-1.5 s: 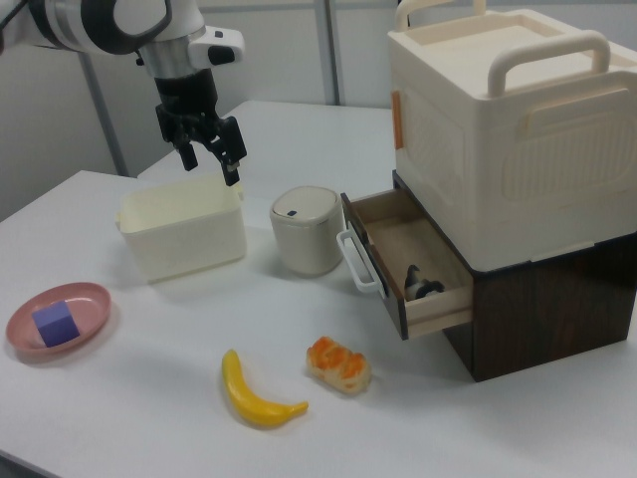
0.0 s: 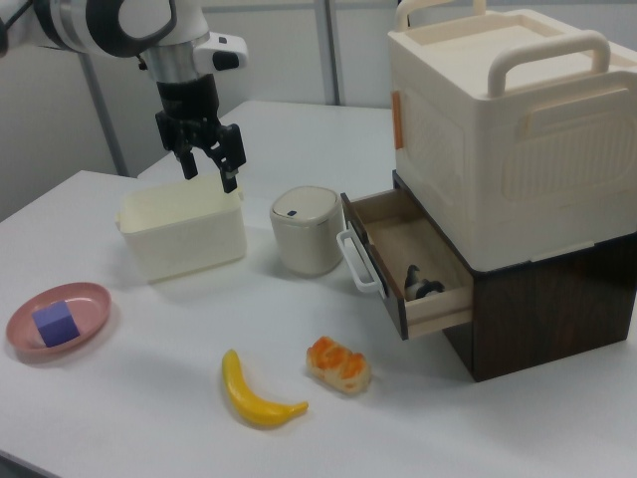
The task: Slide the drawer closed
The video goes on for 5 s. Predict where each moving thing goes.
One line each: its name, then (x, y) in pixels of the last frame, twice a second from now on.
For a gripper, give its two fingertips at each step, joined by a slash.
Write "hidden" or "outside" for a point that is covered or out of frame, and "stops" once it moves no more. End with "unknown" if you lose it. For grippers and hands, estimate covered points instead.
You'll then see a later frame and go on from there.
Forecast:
dark wooden drawer with white handle: (430, 254) (430, 254) (430, 254) (430, 254) (430, 254) (430, 254) (430, 254) (430, 254) (455, 248) (472, 245) (485, 241)
gripper: (230, 190)/(194, 178) (228, 193)/(192, 181) (230, 192)/(190, 179) (230, 192)/(190, 179) (220, 215)/(208, 210) (256, 269)/(255, 269) (308, 277)/(308, 277) (332, 278)/(332, 278) (374, 284)/(374, 284) (406, 282)/(406, 282) (424, 283)/(424, 283)

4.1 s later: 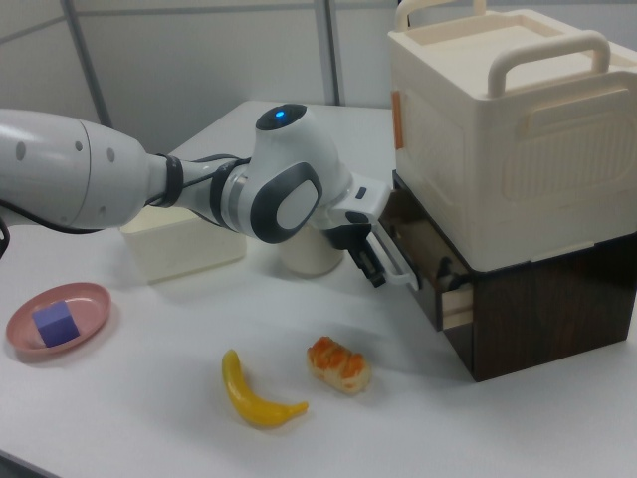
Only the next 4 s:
dark wooden drawer with white handle: (462, 247) (475, 244) (488, 241) stops
gripper: (382, 283)/(382, 283) (411, 283)/(411, 283) (424, 283)/(424, 283) (391, 282)/(391, 281) (309, 275)/(309, 275) (257, 216)/(257, 216) (249, 192)/(234, 184) (239, 182)/(201, 168) (239, 176)/(199, 163)

